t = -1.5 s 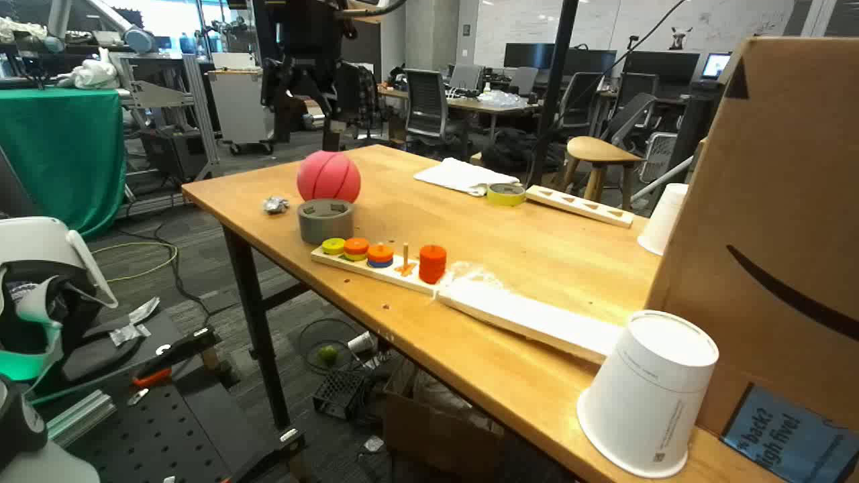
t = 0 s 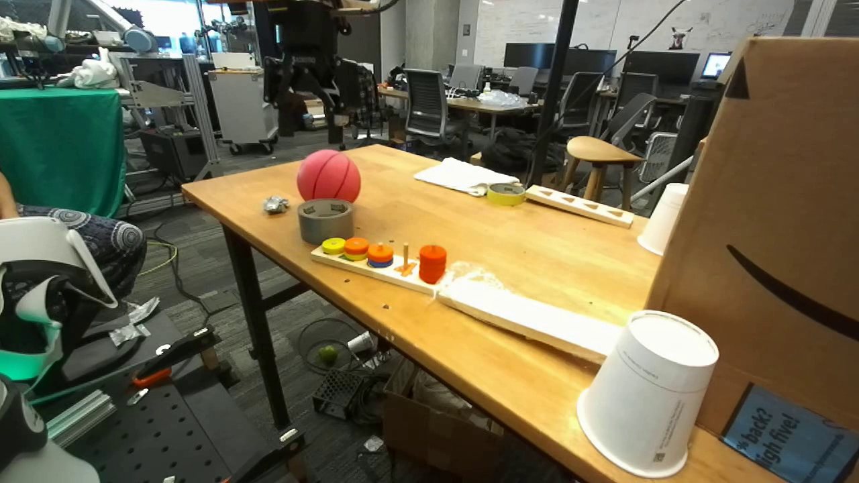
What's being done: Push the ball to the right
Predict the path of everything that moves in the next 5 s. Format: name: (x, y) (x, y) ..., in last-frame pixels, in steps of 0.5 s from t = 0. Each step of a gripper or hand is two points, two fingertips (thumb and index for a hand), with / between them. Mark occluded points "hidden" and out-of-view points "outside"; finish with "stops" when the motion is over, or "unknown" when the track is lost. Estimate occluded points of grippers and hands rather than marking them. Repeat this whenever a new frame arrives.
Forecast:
pink mini basketball: (329, 180) (329, 180) (329, 180) (329, 180) (329, 180) (344, 184) (384, 198) (393, 206) (388, 200) (370, 188) (340, 176)
human hand: outside outside (13, 144)/(34, 155) (10, 181)/(24, 190) (4, 196)/(12, 208) outside outside outside outside outside (5, 187)/(18, 196)
gripper: (335, 144)/(289, 138) (318, 133)/(274, 131) (294, 119)/(257, 121) (297, 126)/(271, 128) (306, 158)/(290, 157) (335, 162)/(323, 164) (409, 169)/(402, 181) (401, 152)/(402, 171) (317, 134)/(317, 149) (310, 150)/(299, 155) (320, 156)/(295, 154)

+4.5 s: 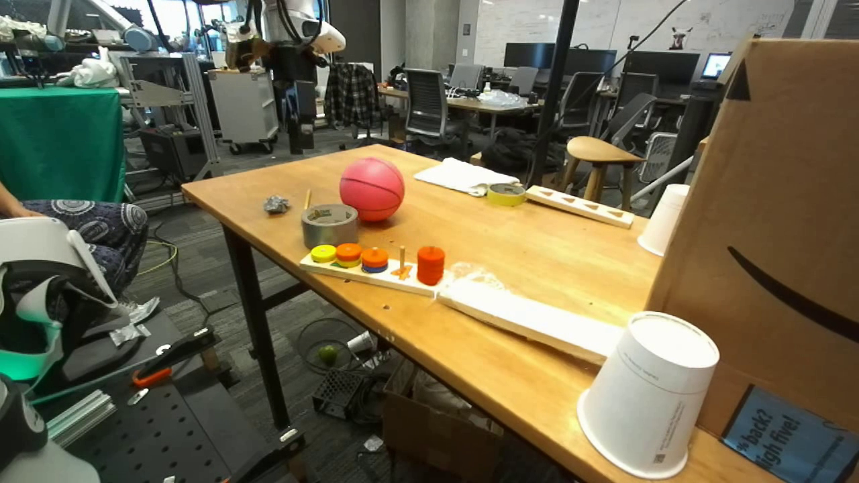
pink mini basketball: (372, 189) (341, 177) (321, 170) (343, 178) (365, 186) (376, 191) (374, 191) (373, 189) (428, 204) (541, 223) (615, 230)
gripper: (308, 149)/(298, 154) (321, 156)/(296, 154) (289, 152)/(254, 146) (281, 153)/(238, 146) (279, 172)/(233, 159) (311, 178)/(267, 163) (338, 177)/(296, 171) (363, 189)/(329, 193) (423, 171)/(394, 182) (433, 100)/(402, 119) (380, 137)/(342, 159)

